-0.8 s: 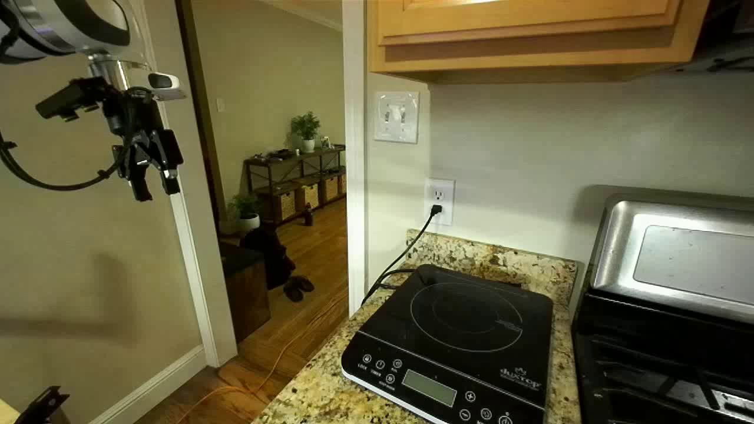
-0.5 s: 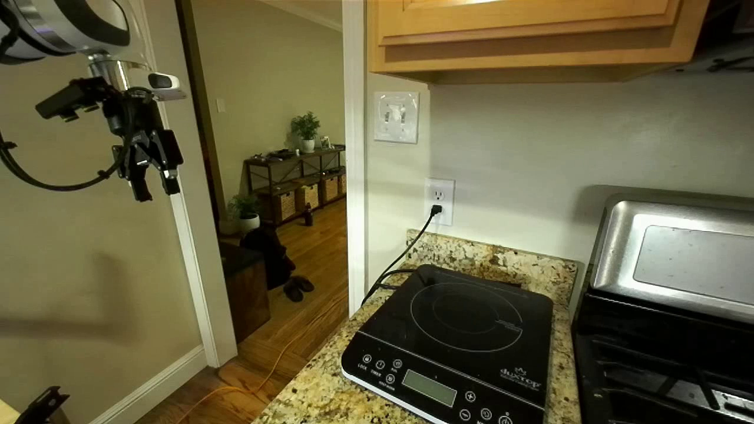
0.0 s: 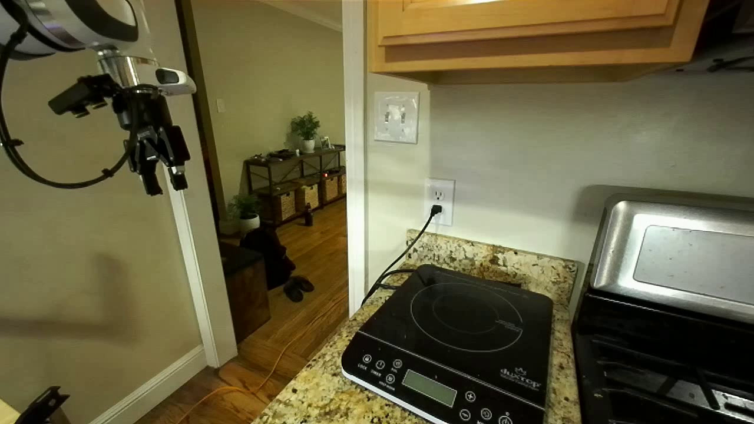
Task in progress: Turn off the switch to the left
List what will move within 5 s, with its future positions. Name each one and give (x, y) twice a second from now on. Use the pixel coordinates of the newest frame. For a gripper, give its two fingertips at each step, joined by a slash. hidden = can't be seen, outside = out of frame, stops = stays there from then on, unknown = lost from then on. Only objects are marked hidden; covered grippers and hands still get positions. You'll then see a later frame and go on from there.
black robot gripper: (155, 194)/(180, 188) (211, 159)/(224, 161) (234, 149)/(244, 146) (255, 141)/(262, 132) (283, 128)/(286, 122) (335, 101)/(326, 122) (350, 102)/(340, 125) (364, 106)/(355, 129) (378, 109)/(370, 132) (385, 107)/(378, 131) (388, 114)/(380, 140)

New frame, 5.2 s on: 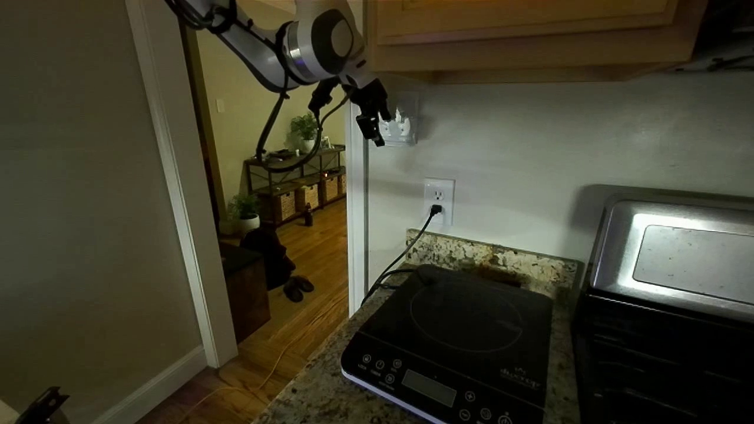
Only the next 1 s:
black robot gripper: (389, 119)/(381, 145) (371, 130)/(363, 152) (341, 122)/(335, 134)

